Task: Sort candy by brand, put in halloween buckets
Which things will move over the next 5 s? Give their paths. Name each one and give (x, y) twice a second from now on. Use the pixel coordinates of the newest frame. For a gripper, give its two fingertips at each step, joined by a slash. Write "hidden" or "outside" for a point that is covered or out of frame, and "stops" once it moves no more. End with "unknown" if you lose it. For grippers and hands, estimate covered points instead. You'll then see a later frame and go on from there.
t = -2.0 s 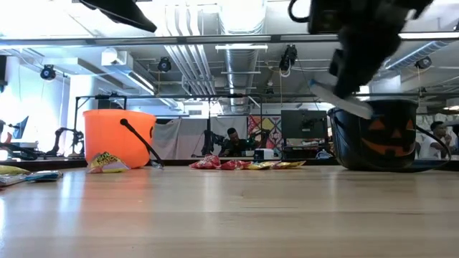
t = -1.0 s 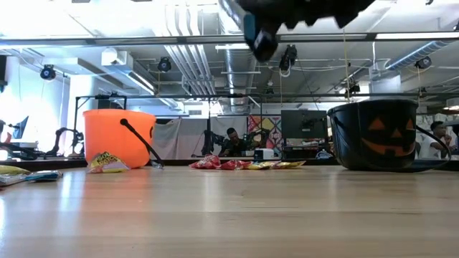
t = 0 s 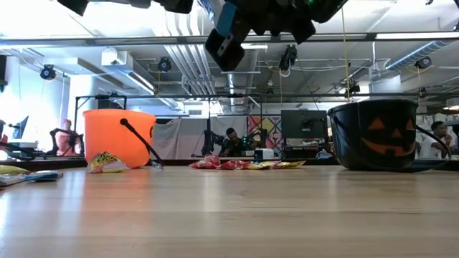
white and teal Hershey's bar: (215, 7) (217, 11) (192, 26) (160, 63) (121, 100) (120, 107) (120, 109) hidden hidden hidden hidden
robot's left gripper: outside outside outside (158, 49)/(158, 49) (122, 91)/(122, 91) (123, 96)/(123, 96) (124, 96)/(125, 97) (123, 90)/(128, 94) (148, 58)/(152, 58) (158, 33)/(161, 30) (159, 24)/(161, 19)
robot's right gripper: outside outside/(201, 12) (220, 43)/(216, 67) (226, 89)/(230, 101) (225, 92)/(229, 103) (225, 92)/(229, 104) (228, 96)/(233, 108) (249, 108)/(256, 122) (427, 112)/(415, 128) outside outside

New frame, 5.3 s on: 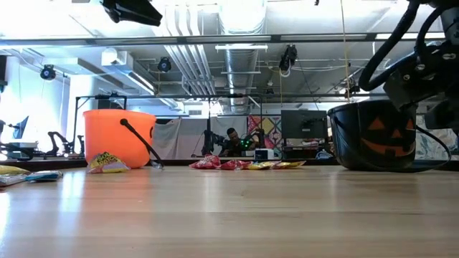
red Skittles packet: hidden hidden (246, 86) (206, 52) (196, 34) (194, 35) (145, 17) hidden hidden hidden hidden
robot's left gripper: (159, 24)/(161, 20) (163, 23)/(159, 14) (167, 36)/(163, 26) (173, 41)/(171, 31) (188, 43)/(189, 34) (191, 41)/(191, 41) (152, 17)/(152, 17) outside outside outside outside
robot's right gripper: outside (385, 139)/(384, 140) (239, 81)/(239, 81) (210, 46)/(211, 46) (202, 31)/(202, 31) (200, 31)/(202, 32) (217, 24)/(227, 32) (220, 40)/(230, 46) (226, 56)/(235, 59) (229, 65)/(238, 67) (228, 71)/(237, 75)

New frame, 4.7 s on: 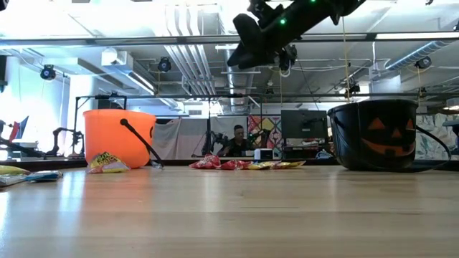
yellow Starburst packet: (108, 163) (108, 163) (108, 163) (108, 163) (108, 163) (108, 163) (108, 163) (108, 163) (107, 164) (109, 164) (119, 166)
robot's left gripper: outside outside outside (73, 16)/(64, 11) (102, 87)/(102, 87) (113, 128)/(115, 129) (98, 149)/(104, 158) (100, 155)/(103, 166) (104, 157)/(104, 158) (106, 167)/(106, 168) (127, 146)/(127, 148)
robot's right gripper: (228, 66)/(238, 68) (229, 68)/(237, 74) (203, 40)/(211, 48) (193, 57)/(202, 62) (208, 73)/(215, 76) (232, 69)/(238, 70) (238, 65)/(244, 67) stops

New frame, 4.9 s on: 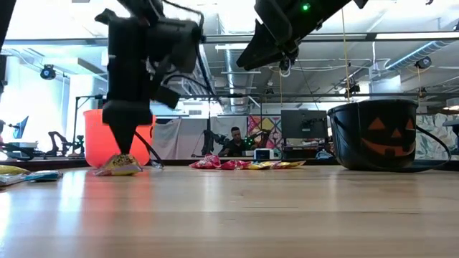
yellow Starburst packet: (119, 166) (119, 166) (119, 167) (129, 159) (165, 107) (199, 48) (208, 53) (233, 61) (316, 82) hidden hidden
robot's left gripper: (124, 152)/(124, 153) (123, 149)/(121, 158) (123, 161)/(120, 170) (126, 169)/(124, 172) (187, 88)/(187, 88) (198, 44)/(198, 44) (206, 42)/(206, 42) (202, 52)/(198, 49) (201, 63)/(198, 61) (200, 63)/(198, 61) (117, 44)/(111, 34)
robot's right gripper: (238, 66)/(245, 69) (239, 67)/(245, 70) (239, 67)/(246, 71) (239, 67)/(246, 71) (242, 73)/(244, 76) (217, 48)/(220, 51) (213, 43)/(215, 46) (238, 60)/(238, 60) (349, 76)/(349, 76) (347, 85)/(357, 80) (202, 35)/(207, 42)

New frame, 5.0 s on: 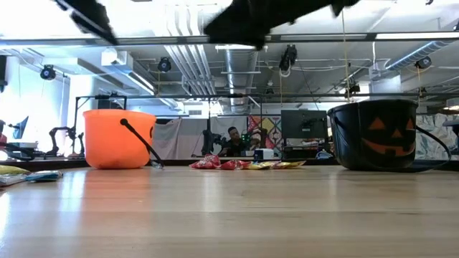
white and teal Hershey's bar: (44, 176) (44, 176) (44, 176) (44, 176) (51, 176) (104, 178) (120, 177) stops
robot's left gripper: (117, 44)/(111, 34) (79, 71)/(71, 68) (62, 121)/(62, 121) (53, 150)/(53, 150) (52, 170)/(52, 170) (124, 161)/(124, 161) (150, 80)/(150, 80) (133, 17)/(133, 17) (123, 2)/(123, 2) outside outside
robot's right gripper: (202, 35)/(207, 42) (134, 68)/(139, 71) (191, 53)/(192, 54) (218, 53)/(219, 54) (219, 54)/(220, 55) (220, 58)/(220, 59) (220, 98)/(221, 99) (164, 128)/(166, 129) (138, 135)/(141, 136) (113, 145)/(140, 150) (107, 181)/(141, 183)

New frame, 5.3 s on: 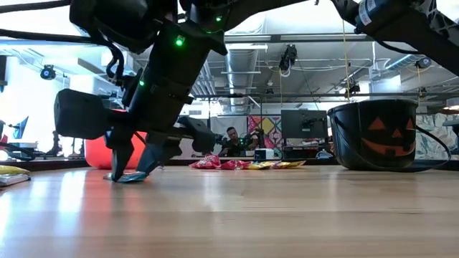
white and teal Hershey's bar: (125, 177) (120, 154) (142, 87) (137, 88) hidden hidden hidden hidden hidden hidden hidden
yellow candy packet: (9, 171) (9, 171) (9, 171) (9, 171) (9, 171) (9, 171) (9, 171) (9, 171) (9, 171) (28, 171) (61, 172)
white wrapped candy bar: (10, 180) (10, 180) (10, 180) (10, 180) (10, 180) (10, 180) (10, 180) (10, 180) (10, 180) (19, 180) (34, 181)
robot's left gripper: (109, 6)/(109, 6) (107, 9)/(107, 9) outside outside outside (112, 20)/(112, 20) (62, 99)/(62, 99) (20, 138)/(20, 138) (10, 147)/(10, 147) outside (9, 183)/(9, 183)
robot's right gripper: (120, 185)/(136, 184) (128, 144)/(129, 144) (145, 83)/(146, 83) (140, 85)/(140, 85) (139, 96)/(145, 97) (174, 70)/(178, 71) (208, 46)/(210, 48) (218, 50)/(219, 52) (226, 27)/(226, 29) (239, 11)/(239, 12) (238, 13)/(238, 14)

